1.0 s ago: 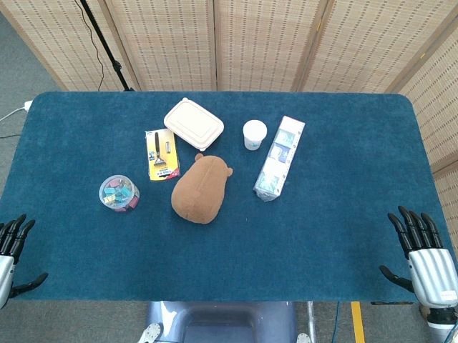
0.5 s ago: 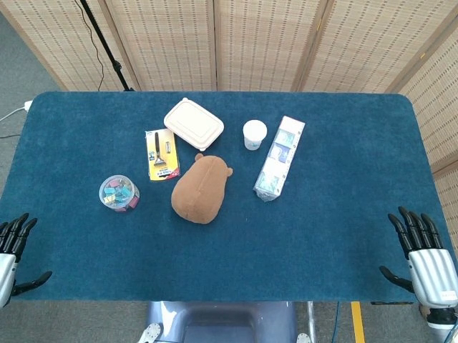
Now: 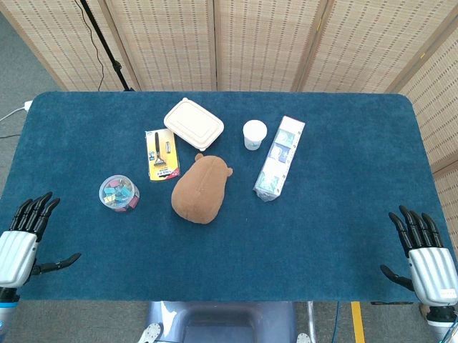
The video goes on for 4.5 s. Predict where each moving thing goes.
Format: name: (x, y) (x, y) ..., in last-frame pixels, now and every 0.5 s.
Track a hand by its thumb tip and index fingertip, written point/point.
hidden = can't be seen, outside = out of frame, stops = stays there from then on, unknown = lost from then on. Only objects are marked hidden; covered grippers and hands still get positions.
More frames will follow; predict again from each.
left robot hand: (80, 254)/(59, 199) (117, 227)/(96, 171) (168, 211)/(162, 157) (207, 207)/(204, 157) (225, 208)/(222, 160) (228, 209)/(224, 163) (228, 207)/(224, 162) (228, 205)/(223, 161) (223, 204)/(219, 154) (150, 212)/(142, 159)

